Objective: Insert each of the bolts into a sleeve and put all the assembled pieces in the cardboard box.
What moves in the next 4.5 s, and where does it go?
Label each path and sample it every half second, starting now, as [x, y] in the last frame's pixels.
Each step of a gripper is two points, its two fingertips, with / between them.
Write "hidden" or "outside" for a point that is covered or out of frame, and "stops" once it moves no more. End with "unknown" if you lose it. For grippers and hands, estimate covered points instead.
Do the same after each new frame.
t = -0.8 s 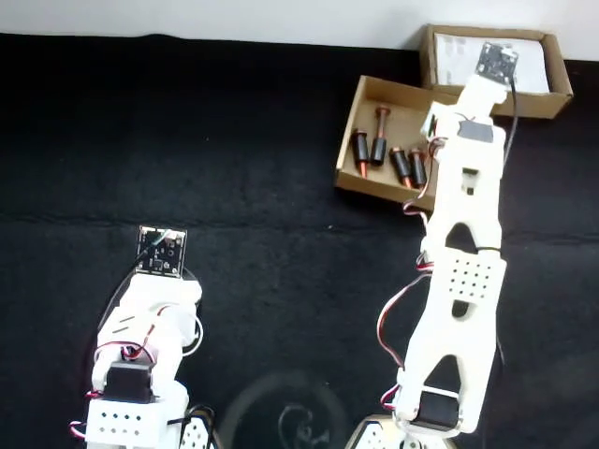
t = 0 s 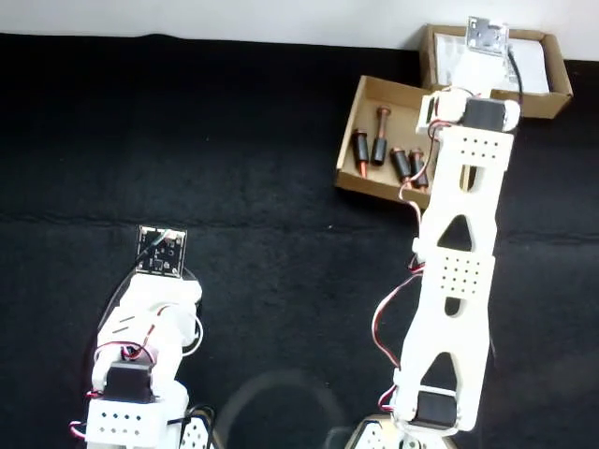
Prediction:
left gripper: [166, 287]/[178, 289] [166, 287]/[178, 289] [166, 287]/[178, 289] [163, 289]/[175, 290] [157, 293]/[169, 294] [155, 298]/[167, 299] stops
right gripper: [447, 117]/[471, 123] [469, 100]/[497, 107] [499, 134]/[532, 143] [493, 215]/[525, 223] [447, 282]/[468, 287] [438, 294]/[453, 297] [434, 298]/[447, 299] [430, 308]/[443, 309] stops

